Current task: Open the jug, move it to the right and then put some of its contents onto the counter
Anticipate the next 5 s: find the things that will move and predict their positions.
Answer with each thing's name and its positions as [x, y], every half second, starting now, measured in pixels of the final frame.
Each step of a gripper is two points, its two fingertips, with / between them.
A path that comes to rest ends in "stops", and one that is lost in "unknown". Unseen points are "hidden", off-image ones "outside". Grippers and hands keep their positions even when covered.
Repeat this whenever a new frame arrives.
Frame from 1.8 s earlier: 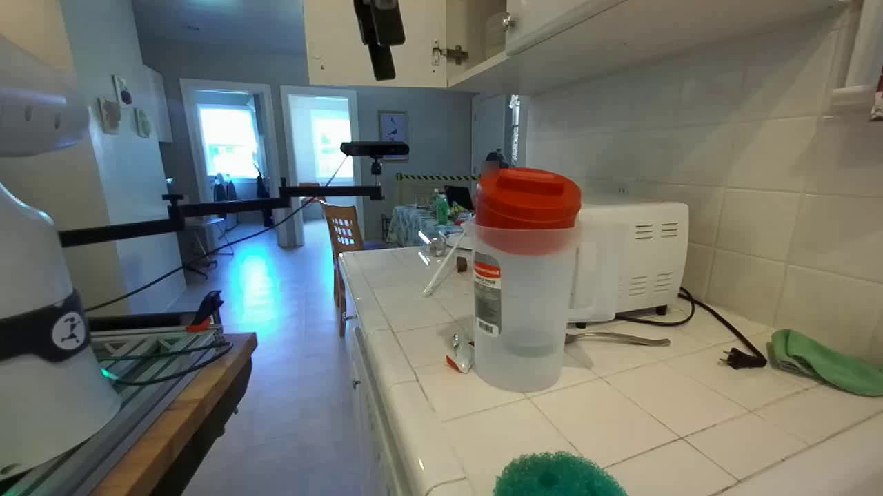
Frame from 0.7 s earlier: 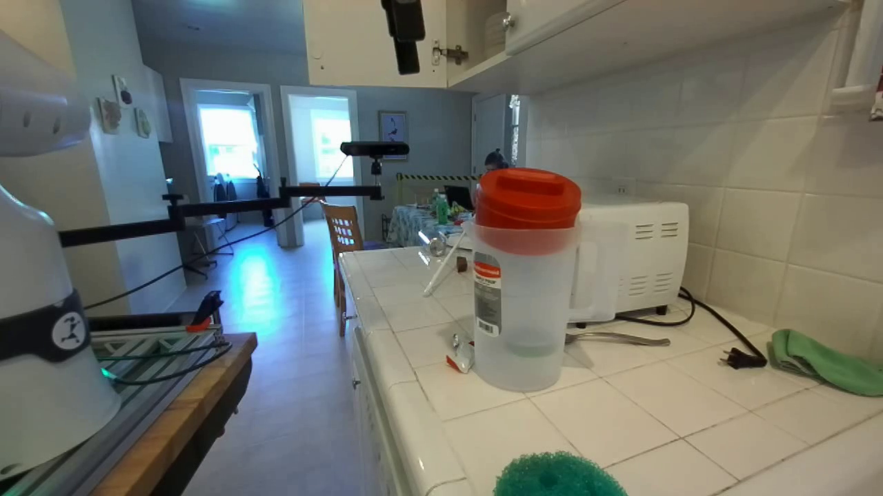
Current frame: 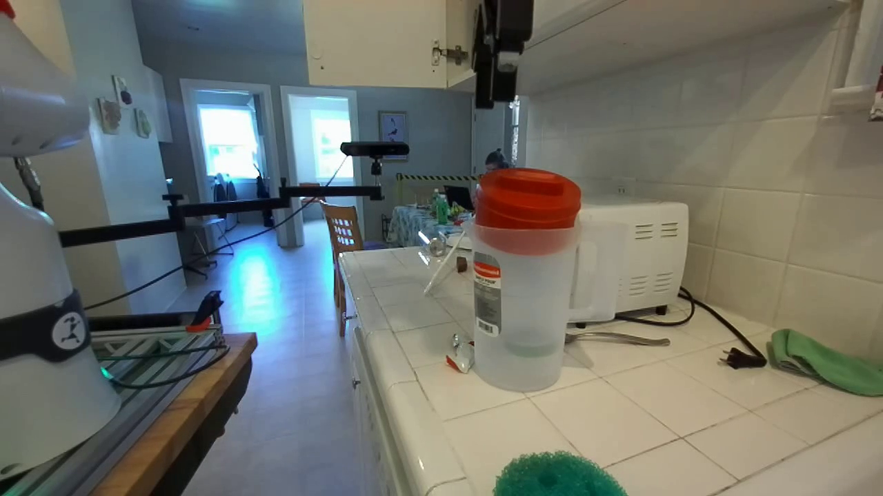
red jug lid: [528, 211] [528, 211] [528, 211] [528, 211] [528, 211] [528, 211] [527, 212] [529, 208] [522, 163] [488, 131] [474, 156]
gripper: [504, 101]/[486, 109] [515, 108]/[495, 115] [530, 131]/[507, 126] [529, 151]/[506, 140] [534, 171]/[513, 151] [533, 181]/[516, 159] [528, 185]/[522, 176] [530, 183]/[524, 174] [531, 133]/[525, 127] [484, 89]/[477, 86] [471, 143]/[463, 139]

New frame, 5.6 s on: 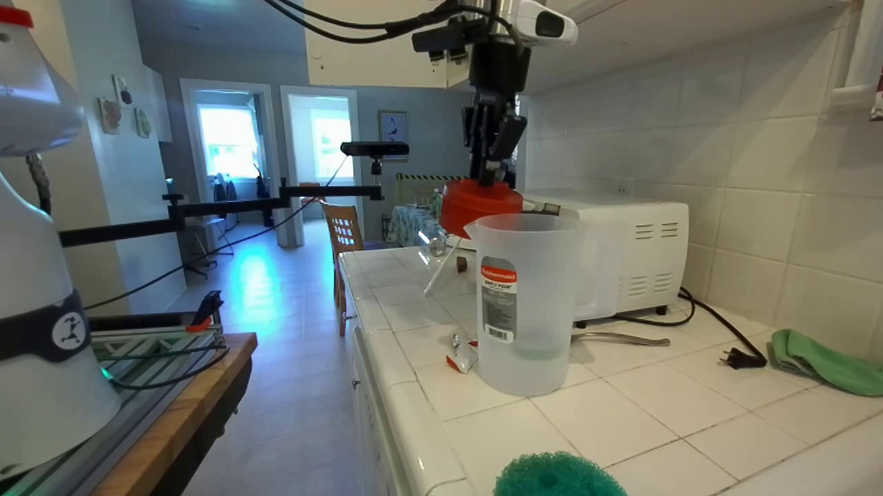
red jug lid: [481, 211] [462, 303] stops
gripper: [486, 187]/[477, 182] [484, 200]/[475, 195] [477, 197]/[468, 193] [498, 141]/[474, 138] [521, 128]/[485, 133] [544, 223]/[507, 208] [560, 247]/[535, 232] [563, 246]/[539, 230] [576, 224]/[539, 203] [572, 266]/[539, 240] [574, 266]/[561, 256]

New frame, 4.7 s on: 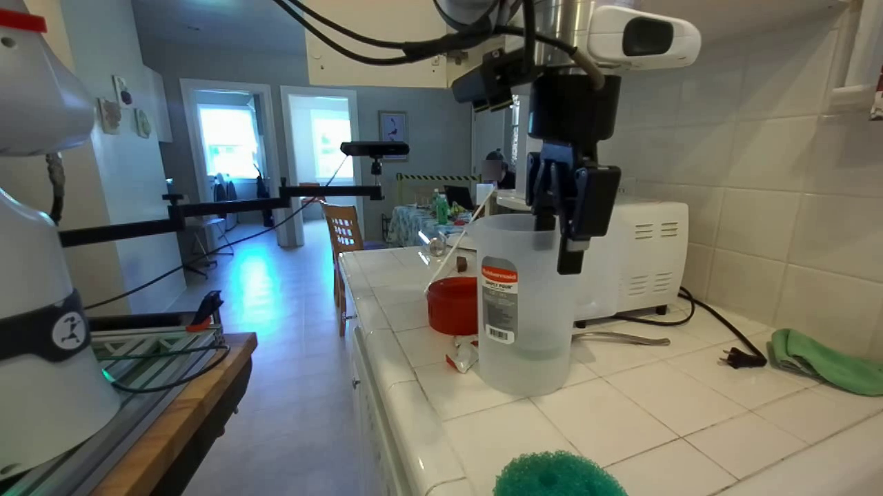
translucent plastic jug: [531, 303] [543, 306] [573, 324] [590, 339] stops
gripper: [570, 273]/[544, 252] [576, 264]/[570, 259] [592, 271]/[590, 269] [610, 283]/[608, 282] [630, 280]/[606, 258] [635, 190]/[591, 174] [611, 194]/[571, 179] [604, 241]/[566, 216] [607, 263]/[569, 234] [609, 276]/[570, 245] [607, 284]/[570, 251]

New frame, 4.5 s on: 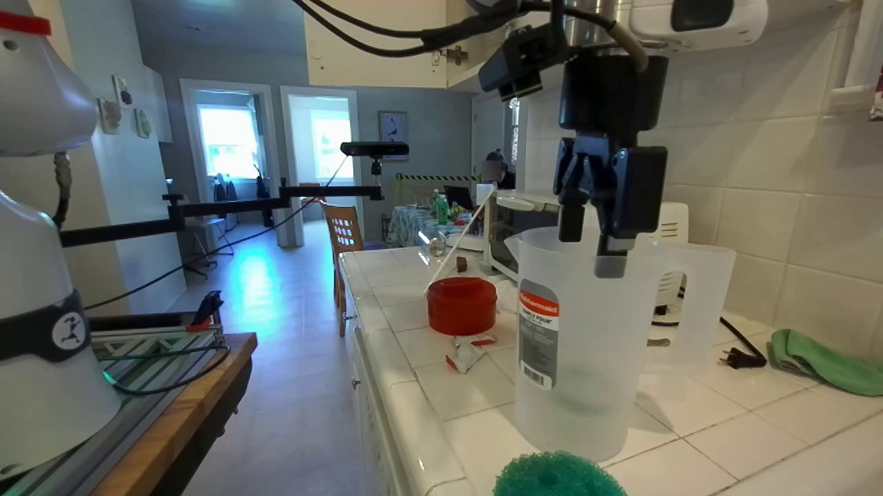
gripper: [609, 276]/[570, 244] [608, 283]/[570, 250] [601, 290]/[566, 256] [600, 289]/[565, 256] [594, 288]/[569, 263] [579, 281]/[576, 277] [567, 288]/[567, 288] [562, 309]/[562, 309] [567, 317]/[567, 317] [570, 295]/[570, 295] [562, 225]/[562, 225]

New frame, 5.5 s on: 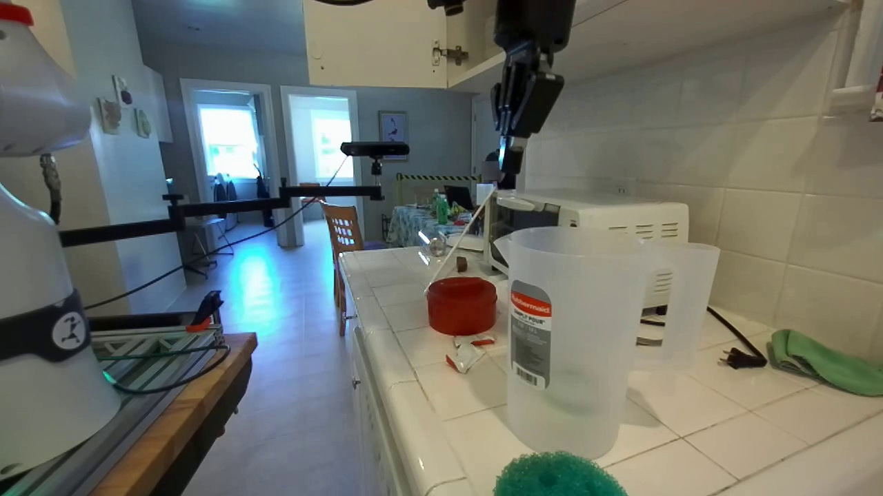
gripper: [511, 174]/[510, 174] [501, 217]/[501, 217] [508, 249]/[498, 243] [517, 247]/[489, 233] [515, 170]/[481, 165] [565, 175]/[536, 171] [585, 245]/[578, 242] [575, 272]/[574, 272] [565, 296]/[564, 295] [559, 312]/[559, 312] [563, 312]/[563, 312]

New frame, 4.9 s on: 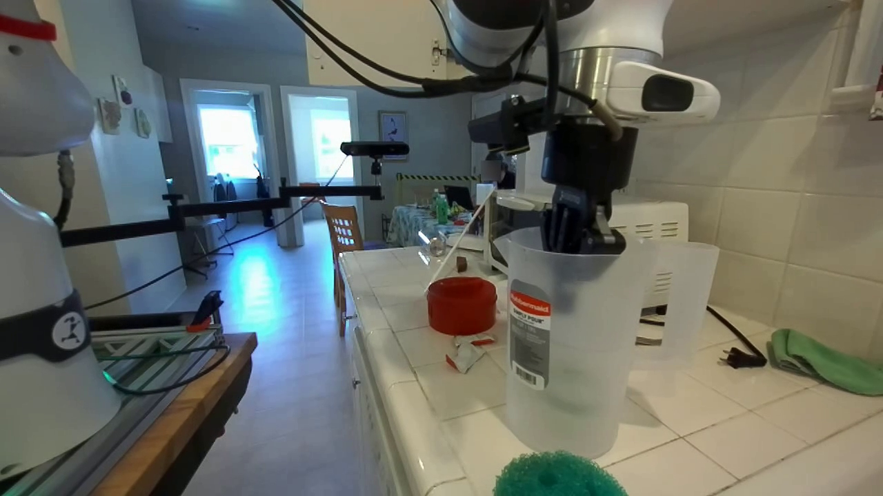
gripper: [563, 313]/[563, 312] [566, 258]/[566, 257] [498, 149]/[498, 149] [500, 209]/[495, 208] [515, 226]/[492, 218] [515, 204]/[485, 196] [548, 123]/[510, 130] [579, 203]/[536, 194] [595, 264]/[554, 244] [577, 291]/[563, 282] [568, 291]/[567, 290]

